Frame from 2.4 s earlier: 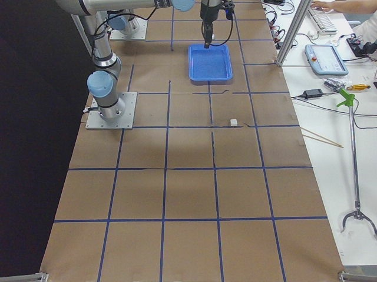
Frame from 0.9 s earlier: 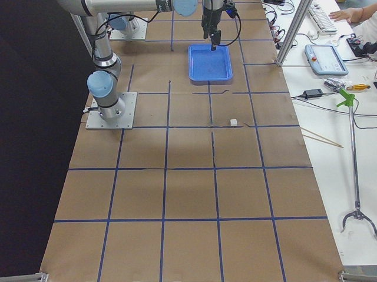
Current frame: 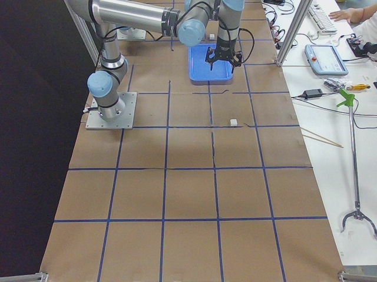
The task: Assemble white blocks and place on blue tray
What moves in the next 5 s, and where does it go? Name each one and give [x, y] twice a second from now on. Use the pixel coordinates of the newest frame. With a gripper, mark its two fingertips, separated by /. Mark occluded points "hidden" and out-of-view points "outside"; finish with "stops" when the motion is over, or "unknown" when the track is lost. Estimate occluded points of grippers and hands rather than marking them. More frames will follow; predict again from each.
white block: [212, 36] [212, 36] [212, 36] [212, 36] [212, 36] [212, 36] [211, 41] [209, 46] [207, 52] [206, 56] [206, 59]
robot's left gripper: outside/[203, 7] [210, 14]/[210, 21] [213, 25]/[213, 32] [213, 30]/[212, 37] [212, 34]/[212, 39] [213, 35]/[212, 38] [215, 34]/[214, 36] [213, 43]/[210, 46] [209, 52]/[204, 52] [208, 57]/[203, 57] [209, 60]/[204, 60]
robot's right gripper: [213, 69]/[232, 72] [221, 95]/[240, 94] [226, 107]/[244, 106] [226, 121]/[242, 120] [224, 125]/[240, 124] [224, 125]/[239, 123] [225, 124]/[238, 122] [228, 123]/[235, 122] [230, 121]/[237, 121] [231, 111]/[237, 110] [220, 101]/[226, 100]

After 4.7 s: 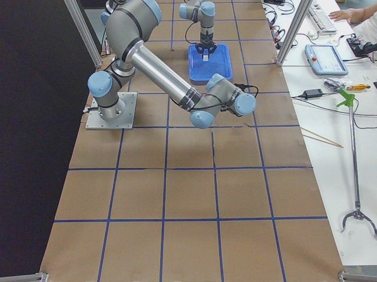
robot's left gripper: [209, 58]/[204, 58] [209, 61]/[203, 61] [211, 57]/[199, 57] [212, 36]/[199, 37] [207, 10]/[195, 13] outside/[199, 5] outside/[207, 0] outside stops
robot's right gripper: [228, 108]/[235, 107] [213, 95]/[220, 94] [206, 87]/[212, 86] [207, 81]/[214, 81] [209, 70]/[215, 69] [209, 59]/[215, 59] [207, 62]/[212, 62] [206, 65]/[211, 65] [204, 64]/[209, 64] stops

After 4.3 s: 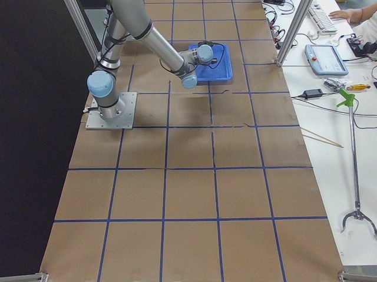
robot's right gripper: [204, 64]/[209, 64] [203, 64]/[208, 64] [203, 64]/[208, 64] [203, 64]/[208, 64] [203, 64]/[208, 64] [204, 64]/[209, 63] [203, 64]/[208, 64] [203, 64]/[208, 64] [200, 63]/[212, 63] [206, 58]/[219, 60] [210, 54]/[223, 60]

